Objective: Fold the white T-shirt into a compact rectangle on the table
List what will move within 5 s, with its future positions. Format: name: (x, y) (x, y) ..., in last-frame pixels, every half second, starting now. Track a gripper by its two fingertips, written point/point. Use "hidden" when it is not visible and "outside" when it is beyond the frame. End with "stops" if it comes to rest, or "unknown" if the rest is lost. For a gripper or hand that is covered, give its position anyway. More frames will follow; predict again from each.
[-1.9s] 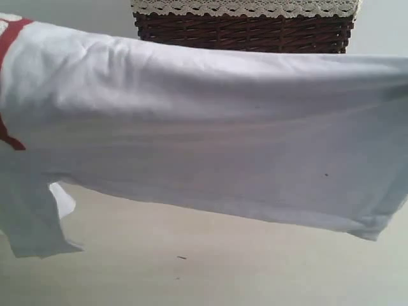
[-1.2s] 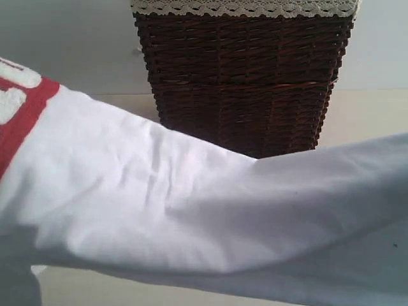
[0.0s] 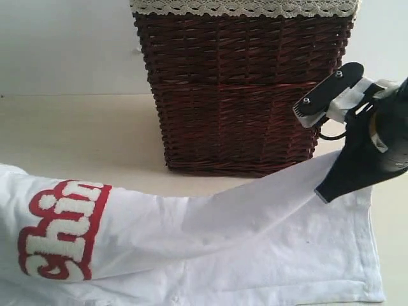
white T-shirt with red lettering: (188, 242) (186, 239) (184, 236) (182, 233) (178, 229) (182, 242) (178, 271) (179, 270) (181, 267) stops
robot's left gripper: outside (27, 100)/(29, 101) (93, 267)/(93, 268) outside (130, 289)/(131, 289) outside outside (81, 253)/(82, 253) (68, 212)/(69, 212) (64, 196)/(64, 196) (34, 216)/(34, 216)
robot's right gripper: (358, 170)/(360, 168) (318, 124)/(337, 113) (325, 160)/(325, 160) (326, 163)/(327, 162) (323, 159)/(323, 159) (321, 160)/(321, 160) (301, 181)/(302, 181) (318, 237)/(318, 237) (293, 208)/(293, 208) (302, 174)/(303, 173) (292, 222)/(292, 221)

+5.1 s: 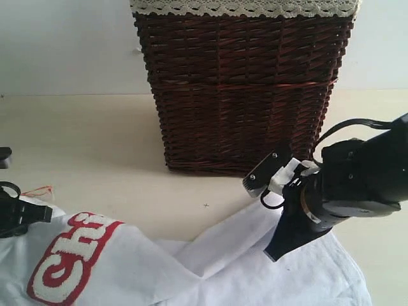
white T-shirt with red lettering: (182, 265) (184, 249) (184, 249) stops
robot's left gripper: (37, 223)/(37, 223) (10, 224)/(10, 224) (33, 204)/(34, 204) (86, 230)/(87, 230) (86, 198)/(86, 198) (106, 242)/(106, 243) outside outside outside (75, 277)/(74, 280) (120, 196)/(118, 207)
robot's right gripper: (293, 225)/(293, 225) (317, 226)/(317, 226) (304, 198)/(305, 198) (299, 218)/(300, 218) (307, 218)/(307, 218) (289, 163)/(289, 163) (296, 118)/(296, 118) stops

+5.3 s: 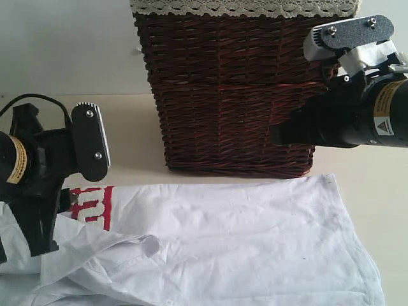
robot's left gripper: (83, 166)/(87, 200) (98, 234)/(100, 277) (100, 228)/(100, 232) (108, 165)/(115, 199) (17, 190)/(47, 208) (22, 217)/(50, 230) (28, 242)/(37, 247) (16, 227)/(28, 233) (8, 237)/(30, 246) outside outside/(23, 244)
robot's right gripper: (296, 119)/(296, 119) (295, 118)/(295, 118) (293, 117)/(294, 117) (290, 128)/(291, 128) (288, 134)/(289, 134) (288, 134)/(288, 133) (288, 133)/(288, 133) stops

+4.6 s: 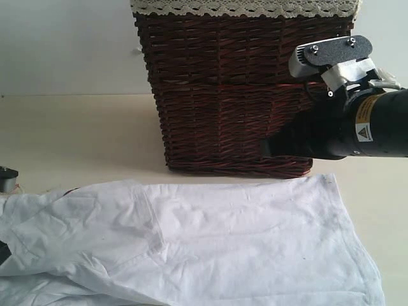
robot's left gripper: outside outside/(21, 245) outside outside outside outside outside/(1, 272) outside outside outside (85, 280)/outside

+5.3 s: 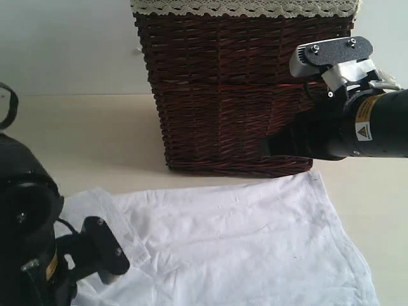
robot's left gripper: outside outside outside outside (30, 254)/(30, 257) (99, 197)/(99, 201) (96, 171)/(101, 215) (69, 169)/(70, 169) outside outside (6, 186)/(30, 181)
robot's right gripper: (285, 137)/(285, 136) (285, 136)/(285, 136) (285, 136)/(285, 136) (285, 136)/(285, 136) (285, 136)/(285, 136) (285, 136)/(285, 136) (286, 138)/(286, 137) (287, 145)/(294, 143) (288, 144)/(291, 143) stops

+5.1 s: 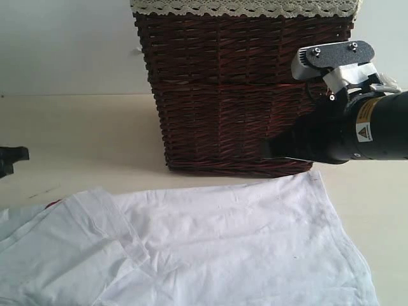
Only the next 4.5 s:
white T-shirt with red lettering: (184, 249) (184, 249) (184, 245) (180, 236) stops
robot's left gripper: (2, 167)/(26, 162) (12, 189)/(13, 189) (46, 221)/(46, 221) (59, 190)/(60, 190) outside/(24, 179) outside outside outside outside outside/(10, 205)
robot's right gripper: (285, 141)/(288, 141) (285, 141)/(288, 141) (285, 141)/(288, 141) (283, 138)/(285, 138) (286, 143)/(288, 142) (284, 141)/(287, 140) (302, 103)/(305, 103) (326, 56)/(329, 55) (326, 61)/(330, 60) (324, 63)/(327, 62)

